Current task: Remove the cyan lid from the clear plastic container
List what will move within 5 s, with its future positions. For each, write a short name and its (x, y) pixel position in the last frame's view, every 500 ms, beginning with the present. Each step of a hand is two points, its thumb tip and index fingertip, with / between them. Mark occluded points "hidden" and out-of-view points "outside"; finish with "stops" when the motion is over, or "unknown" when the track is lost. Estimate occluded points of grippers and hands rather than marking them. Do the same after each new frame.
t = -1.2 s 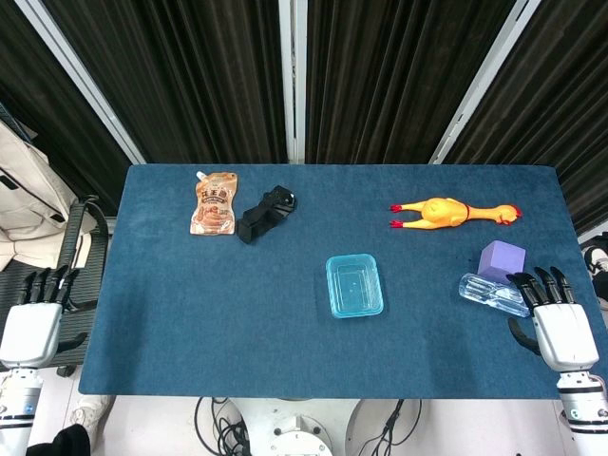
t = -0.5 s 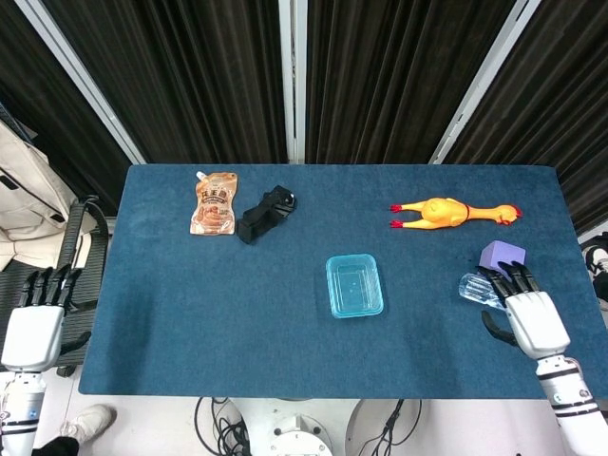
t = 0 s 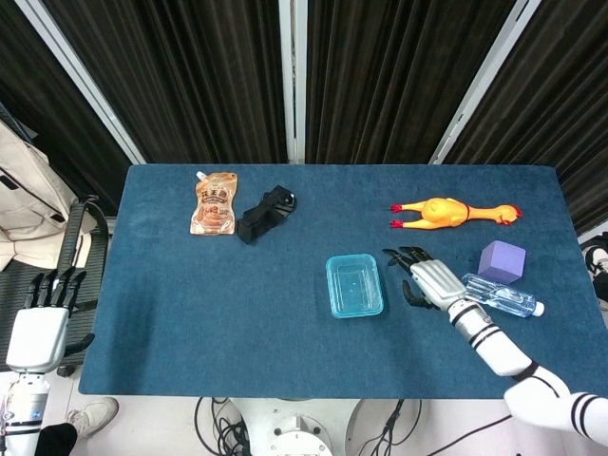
cyan plastic lid: (354, 285) (328, 294) (317, 303) (317, 303) (317, 301) (316, 293) (317, 291) (319, 289) stops
clear plastic container: (354, 287) (328, 294) (317, 304) (317, 304) (317, 302) (316, 294) (317, 292) (319, 290) stops
left robot hand: (93, 335)/(85, 272) (93, 333)/(85, 270) (139, 315)/(146, 253) (244, 335)/(277, 282) (298, 333)/(334, 283) (292, 317)/(322, 262) (297, 316)/(326, 262) (299, 311)/(323, 260) stops
right robot hand: (404, 281)/(383, 251) (353, 284)/(331, 256) (332, 294)/(305, 266) (398, 283)/(383, 232) (438, 288)/(431, 234) (435, 292)/(429, 237) (428, 300)/(420, 245) (400, 315)/(385, 263) (358, 325)/(340, 275) (334, 319)/(315, 274) (332, 316)/(313, 269)

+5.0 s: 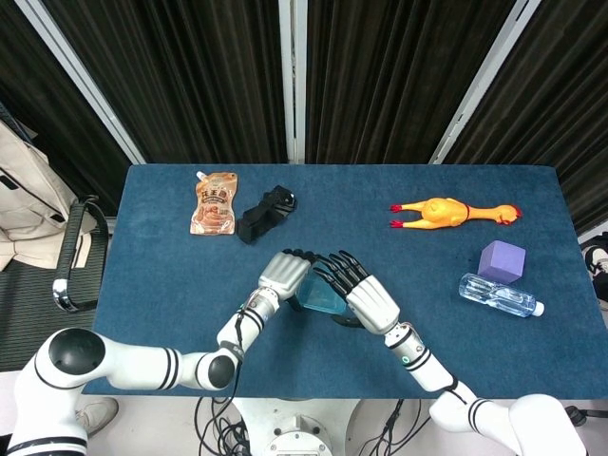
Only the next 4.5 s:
cyan plastic lid: (320, 286) (321, 285) (322, 284) (322, 283) (321, 283) (320, 282) (325, 282) (343, 279) (375, 251) (391, 241)
clear plastic container: (320, 287) (321, 286) (322, 286) (322, 285) (321, 288) (318, 293) (317, 296) stops
left robot hand: (301, 310)/(321, 258) (302, 309)/(322, 257) (302, 308)/(323, 257) (301, 308)/(323, 256) (299, 310)/(325, 260) (298, 315)/(326, 261) (287, 310)/(312, 252) (258, 298)/(277, 237) (204, 281)/(208, 219) (161, 282)/(157, 221)
right robot hand: (332, 316)/(313, 269) (335, 315)/(316, 269) (336, 313)/(318, 268) (336, 311)/(321, 276) (337, 306)/(329, 288) (338, 301)/(328, 287) (344, 292)/(335, 280) (362, 266)/(355, 258) (390, 240)/(385, 225) (401, 240)/(395, 201)

